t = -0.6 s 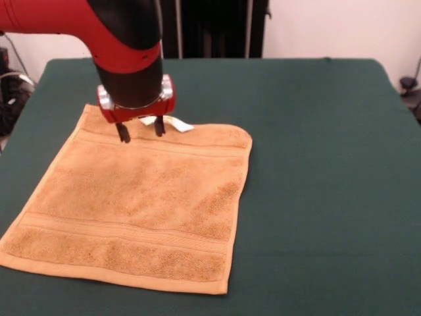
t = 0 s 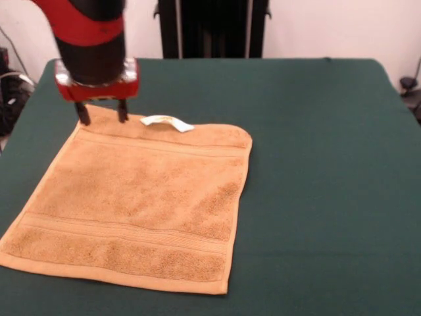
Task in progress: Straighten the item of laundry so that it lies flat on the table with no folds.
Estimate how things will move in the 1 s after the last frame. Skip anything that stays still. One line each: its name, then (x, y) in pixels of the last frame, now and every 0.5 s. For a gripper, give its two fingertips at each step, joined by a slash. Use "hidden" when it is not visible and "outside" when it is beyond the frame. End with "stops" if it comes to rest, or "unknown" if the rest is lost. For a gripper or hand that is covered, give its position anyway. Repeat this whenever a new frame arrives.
gripper: (125, 122)/(98, 124) (86, 105)/(57, 105) (77, 100)/(48, 99)

